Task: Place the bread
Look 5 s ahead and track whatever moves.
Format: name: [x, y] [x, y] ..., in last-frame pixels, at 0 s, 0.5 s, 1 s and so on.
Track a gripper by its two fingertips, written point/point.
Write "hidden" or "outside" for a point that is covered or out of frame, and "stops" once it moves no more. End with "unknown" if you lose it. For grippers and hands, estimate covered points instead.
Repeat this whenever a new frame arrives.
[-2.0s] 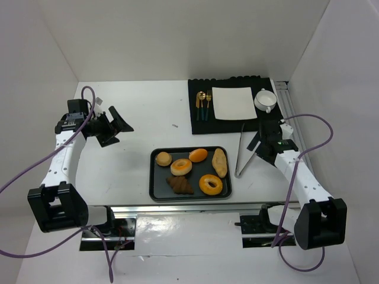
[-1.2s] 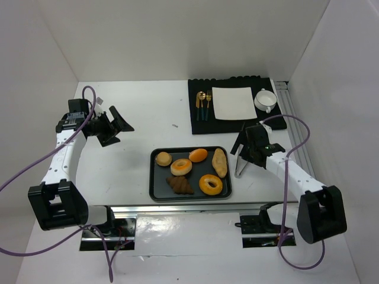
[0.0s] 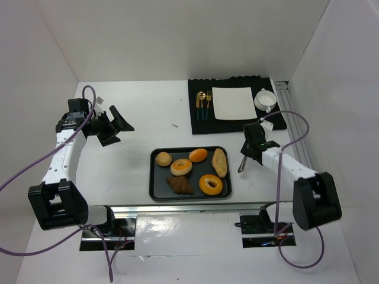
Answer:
metal tongs: [248, 149] [241, 151] [226, 165] [224, 161] [221, 164] [221, 164] [219, 159] [222, 130] [239, 100] [238, 102] [235, 104]
long pale bread loaf: [220, 163] [220, 163] [220, 163] hidden hidden hidden hidden [216, 120] [236, 94] [233, 96] [229, 96]
robot's right gripper: [246, 150]/[249, 151] [236, 154]/[240, 155] [222, 169]/[232, 168] [218, 175]/[231, 172] [217, 173]/[228, 171] [218, 174]/[228, 171] [218, 168]/[220, 168] [223, 131]/[225, 131] [237, 103]/[238, 104] [233, 105]/[238, 107] [230, 105]/[238, 107]

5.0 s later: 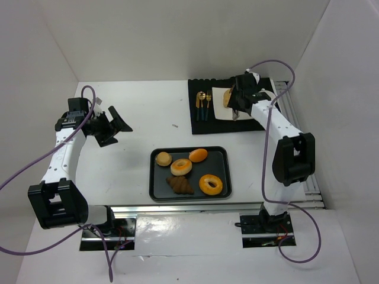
metal tongs: [236, 102] [219, 131] [214, 158] [213, 161] [211, 160] [222, 145] [238, 122] [243, 113] [240, 110] [209, 120] [186, 159]
orange oval bread roll: [198, 155] [198, 155] [198, 155] [198, 155] [199, 151] [211, 133] [233, 113] [241, 106] hidden [248, 99] [248, 99]
robot's right gripper: [231, 105]/[238, 107] [214, 137]/[222, 137] [211, 162]/[221, 163] [209, 164]/[221, 164] [207, 166]/[215, 166] [217, 154]/[225, 155] [241, 120]/[248, 121] [243, 115]/[253, 117] [242, 111]/[254, 113] [204, 125]/[213, 123] [184, 167]/[193, 162]

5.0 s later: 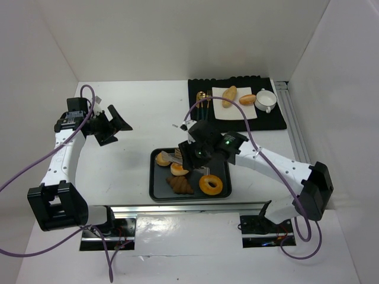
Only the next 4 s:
metal tongs: [184, 162] [182, 165] [184, 159] [233, 120] [245, 116] [248, 117] [258, 122] [265, 147] [258, 157]
small round bun: [163, 159] [163, 158] [159, 152] [224, 104] [243, 106] stops
robot's right gripper: [184, 167]/[193, 162] [181, 169]/[188, 165] [184, 161]/[186, 160] [231, 122]/[234, 122] [243, 121]/[247, 122] [240, 120]/[249, 122] [248, 124]/[259, 128] [253, 151]/[266, 157] [256, 129]/[274, 139]

